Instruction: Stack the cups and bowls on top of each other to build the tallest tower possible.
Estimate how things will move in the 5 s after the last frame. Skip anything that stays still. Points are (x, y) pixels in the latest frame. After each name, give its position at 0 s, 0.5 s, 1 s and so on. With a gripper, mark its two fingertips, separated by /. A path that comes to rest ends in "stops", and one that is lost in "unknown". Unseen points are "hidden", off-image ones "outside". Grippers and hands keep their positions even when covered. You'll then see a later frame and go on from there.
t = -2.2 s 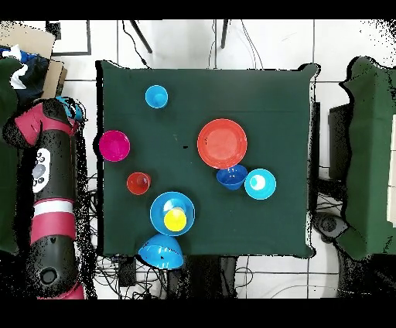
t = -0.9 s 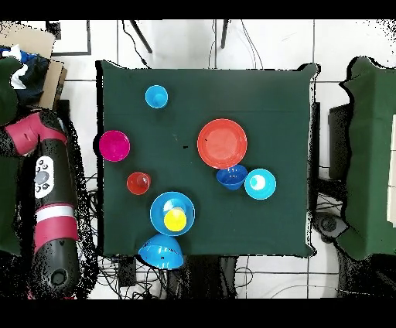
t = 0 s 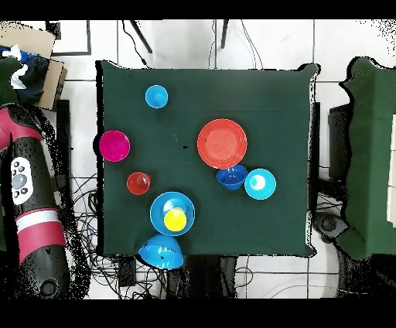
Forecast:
gripper: (35, 133)/(35, 133) (35, 134)/(35, 134) (55, 131)/(55, 131) (81, 129)/(81, 129) (95, 126)/(95, 126) (102, 129)/(102, 129) (107, 132)/(107, 132) (119, 133)/(119, 133) (122, 133)/(122, 133) (117, 132)/(117, 132) (114, 138)/(114, 138)

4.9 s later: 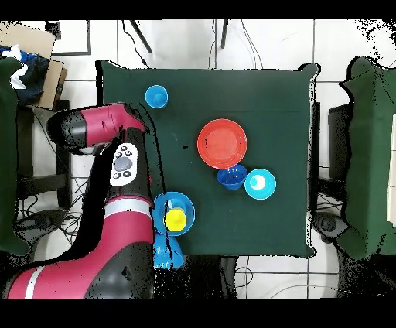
gripper: (115, 137)/(115, 137) (109, 135)/(109, 135) (122, 125)/(122, 125) (158, 124)/(158, 124) (171, 128)/(171, 128) (172, 127)/(172, 127) (178, 127)/(178, 127) (193, 128)/(193, 128) (211, 134)/(211, 134) (211, 137)/(211, 137) (204, 139)/(204, 139)

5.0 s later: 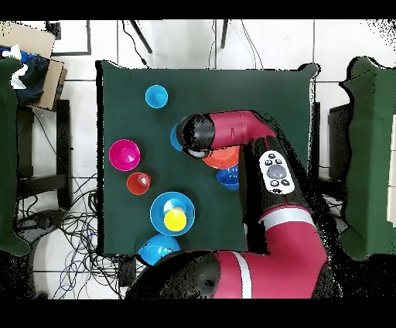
light blue bowl: (187, 137) (186, 139) (197, 144) (210, 151) (210, 148) (205, 144) (202, 145) stops
large red bowl: (222, 144) (222, 144) (222, 144) (222, 144) (222, 144) (218, 147) (212, 146) (211, 146) (208, 146) (204, 147) (204, 147)
gripper: (203, 139)/(203, 139) (203, 141)/(203, 141) (218, 147)/(218, 147) (228, 153)/(228, 153) (226, 149)/(226, 149) (219, 147)/(219, 147) (216, 149)/(216, 149) (216, 149)/(216, 149) (214, 150)/(214, 150) stops

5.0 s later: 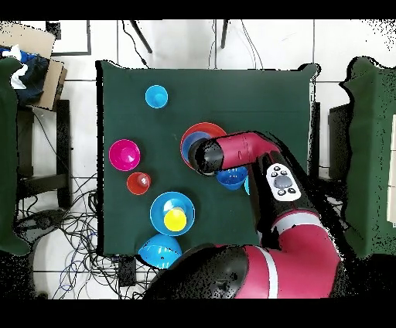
gripper: (213, 152)/(213, 152) (213, 150)/(213, 150) (213, 150)/(213, 150) (213, 150)/(213, 150) (213, 150)/(213, 150) (213, 150)/(213, 150) (206, 151)/(217, 153) (204, 154)/(215, 156) (204, 154)/(215, 155) (204, 153)/(215, 155) (208, 148)/(220, 150)

